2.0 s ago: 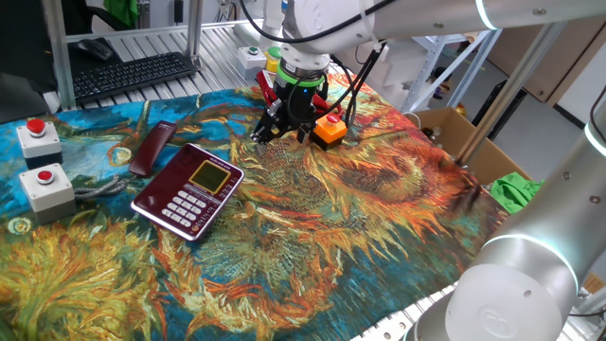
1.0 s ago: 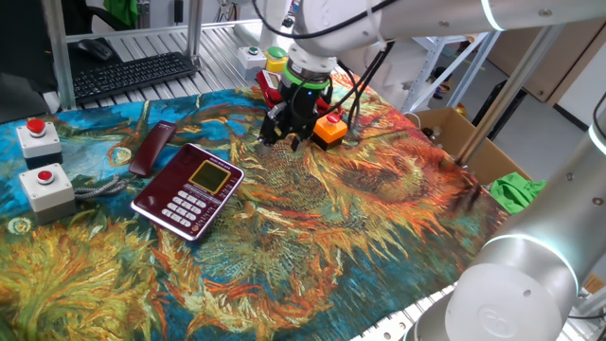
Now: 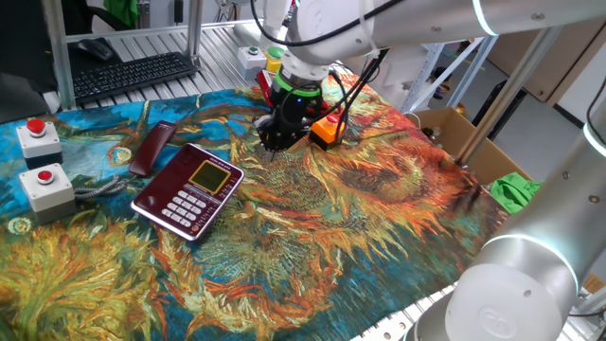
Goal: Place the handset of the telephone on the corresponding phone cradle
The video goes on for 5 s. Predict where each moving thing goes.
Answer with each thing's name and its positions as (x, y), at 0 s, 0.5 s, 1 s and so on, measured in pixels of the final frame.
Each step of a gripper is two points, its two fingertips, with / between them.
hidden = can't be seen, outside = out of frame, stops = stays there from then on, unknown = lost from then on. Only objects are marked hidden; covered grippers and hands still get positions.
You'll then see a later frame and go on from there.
gripper: (269, 159)/(269, 159) (263, 162)/(263, 162) (261, 163)/(261, 163) (253, 159)/(253, 159) (231, 154)/(231, 154) (213, 145)/(213, 145) stops

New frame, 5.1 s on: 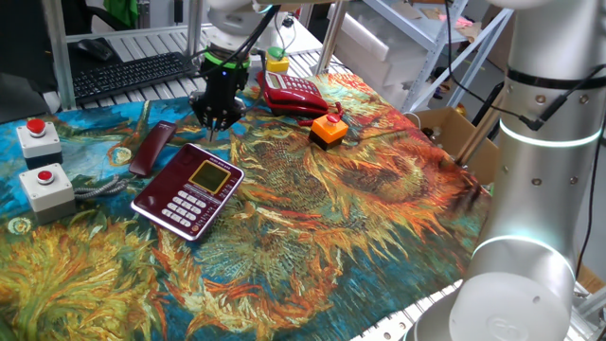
gripper: (210, 140)/(210, 140) (198, 142)/(198, 142) (180, 137)/(186, 138) (166, 129)/(180, 132) (147, 122)/(184, 131) (141, 126)/(176, 135) (142, 133)/(174, 141) (140, 136)/(171, 145) (140, 140)/(170, 147) (144, 143)/(165, 147) (144, 142)/(161, 146)

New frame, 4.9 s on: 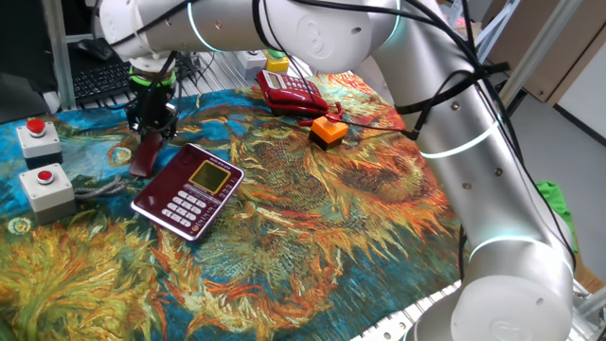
dark maroon telephone handset: (150, 150) (148, 143) (146, 134) (149, 134) (160, 141) (163, 152) (167, 162) (167, 166) stops
gripper: (145, 143)/(162, 147) (141, 136)/(159, 140) (142, 125)/(160, 130) (151, 122)/(170, 128) (161, 134)/(179, 140) (166, 143)/(183, 151) (170, 152)/(188, 160) stops

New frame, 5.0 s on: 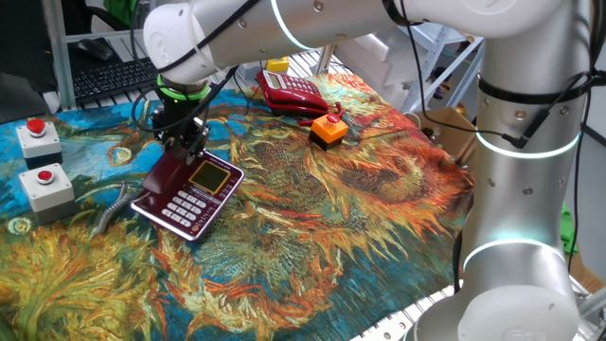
dark maroon telephone handset: (167, 168) (166, 168) (164, 170) (161, 175) (160, 178) stops
gripper: (170, 153)/(187, 161) (169, 154)/(186, 162) (168, 157)/(185, 166) (165, 160)/(183, 169) (164, 164)/(182, 172) stops

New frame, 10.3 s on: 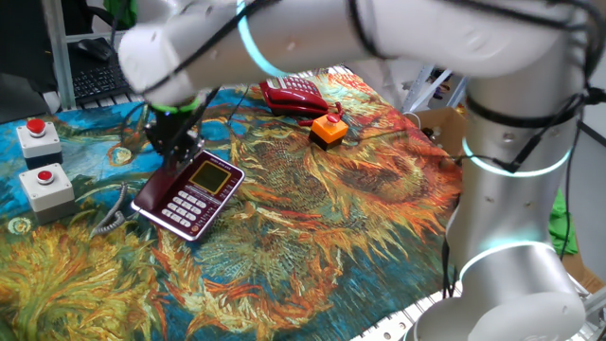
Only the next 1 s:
gripper: (172, 165)/(181, 168) (181, 164)/(181, 164) (187, 162)/(187, 162)

